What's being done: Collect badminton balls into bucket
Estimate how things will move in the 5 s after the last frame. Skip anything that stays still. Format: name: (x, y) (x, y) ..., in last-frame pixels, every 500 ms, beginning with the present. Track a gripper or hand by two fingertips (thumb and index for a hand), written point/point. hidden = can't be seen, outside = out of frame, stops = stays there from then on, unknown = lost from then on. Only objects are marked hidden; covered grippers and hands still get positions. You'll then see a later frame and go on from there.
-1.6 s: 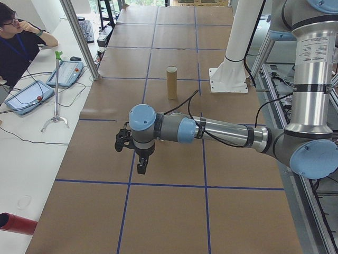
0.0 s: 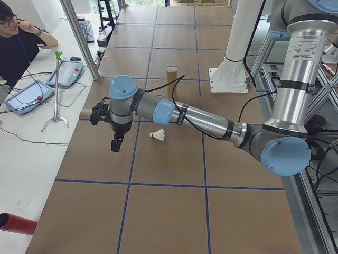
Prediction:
white feather shuttlecock: (158, 135) (158, 135) (158, 135) (158, 135) (158, 135) (158, 135) (158, 135) (159, 134) (164, 134) (171, 133) (174, 126)
black robot gripper: (115, 151)/(117, 146) (128, 146)/(130, 141) (142, 142)/(143, 137) (154, 138)/(154, 133) (155, 137)/(156, 132) (156, 137)/(157, 132) (157, 136)/(157, 132) (156, 134)/(157, 131) (162, 133)/(162, 131) (170, 131)/(170, 129) (173, 123)/(174, 121)
person's hand with wristwatch: (18, 25)/(16, 20) (18, 27)/(15, 22) (17, 29)/(14, 24) (16, 31)/(14, 25) (15, 31)/(13, 26) (15, 31)/(13, 26) (14, 32)/(12, 27) stops

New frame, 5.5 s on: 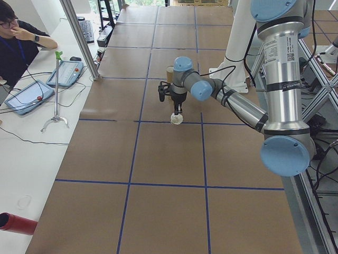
white feather shuttlecock: (177, 118) (172, 98) (167, 78) (166, 66) (168, 64) (171, 63) (172, 65) (172, 67) stops
black robot gripper: (176, 114)/(178, 113) (171, 94)/(173, 92) (166, 73)/(167, 71) (165, 61)/(165, 59) (167, 59)/(168, 57) (170, 58)/(170, 56) (163, 60)/(163, 58) (155, 64)/(155, 60) (140, 94)/(141, 89) (121, 138)/(123, 133) (136, 180)/(138, 174)

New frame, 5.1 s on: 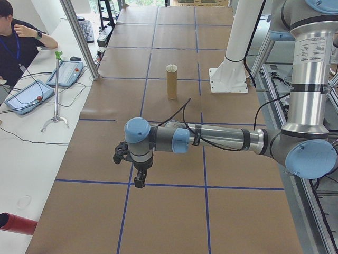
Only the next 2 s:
black robot gripper: (139, 187)/(140, 182) (143, 193)/(145, 186) stops

